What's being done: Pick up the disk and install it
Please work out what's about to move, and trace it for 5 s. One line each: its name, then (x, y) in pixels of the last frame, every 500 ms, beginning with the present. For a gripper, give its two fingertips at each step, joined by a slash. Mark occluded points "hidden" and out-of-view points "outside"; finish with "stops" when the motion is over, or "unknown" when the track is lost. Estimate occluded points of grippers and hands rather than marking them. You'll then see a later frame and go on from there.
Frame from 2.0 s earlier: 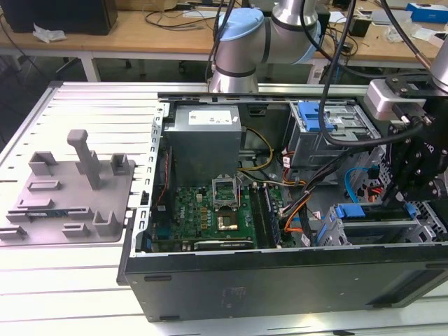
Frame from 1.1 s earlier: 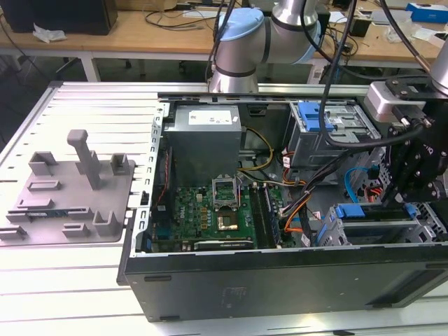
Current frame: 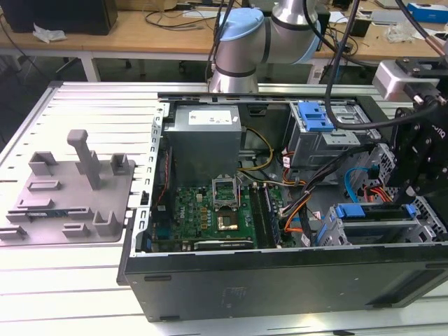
gripper: (396, 184)/(405, 199) (396, 184)/(405, 199) (396, 184)/(405, 199) (397, 184)/(405, 199) (397, 184)/(405, 199) (401, 178)/(411, 191) (400, 167)/(410, 178) (379, 159)/(388, 169) (377, 161)/(386, 170) (375, 162)/(385, 170) (374, 164)/(384, 172)

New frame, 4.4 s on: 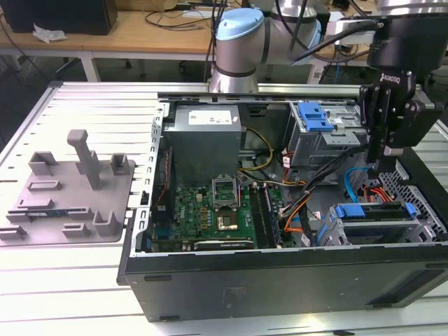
gripper: (376, 161)/(386, 169) (374, 164)/(384, 172) (373, 165)/(382, 173) (371, 164)/(381, 172) (373, 164)/(383, 173) (373, 164)/(383, 173) (375, 166)/(381, 172) (375, 167)/(381, 173) (373, 167)/(379, 173) (372, 167)/(376, 172) (373, 169)/(375, 171)

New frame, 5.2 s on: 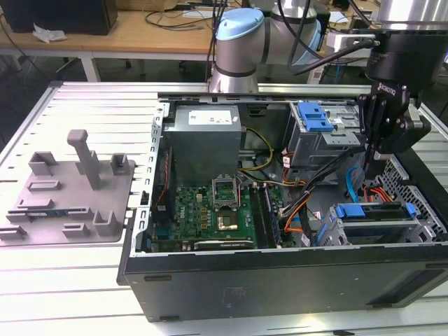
blue SATA cable: (357, 180) (357, 181) (357, 182) (358, 183) (361, 186) stops
gripper: (373, 168)/(375, 171) (372, 170)/(374, 173) (374, 174)/(376, 177) (375, 176)/(377, 178) (382, 187)/(384, 190) (383, 188)/(384, 192) (382, 187)/(384, 191) (382, 189)/(384, 192) (383, 191)/(385, 194) stops

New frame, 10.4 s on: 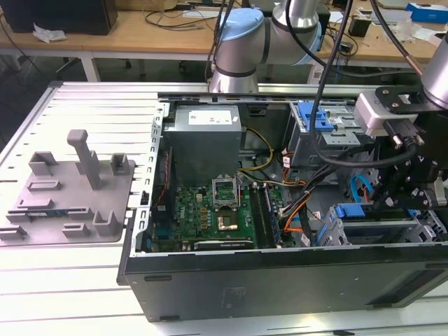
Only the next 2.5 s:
gripper: (383, 198)/(386, 203) (393, 182)/(398, 191) (393, 182)/(399, 191) (394, 182)/(399, 191) (395, 185)/(397, 188) (396, 187)/(397, 187)

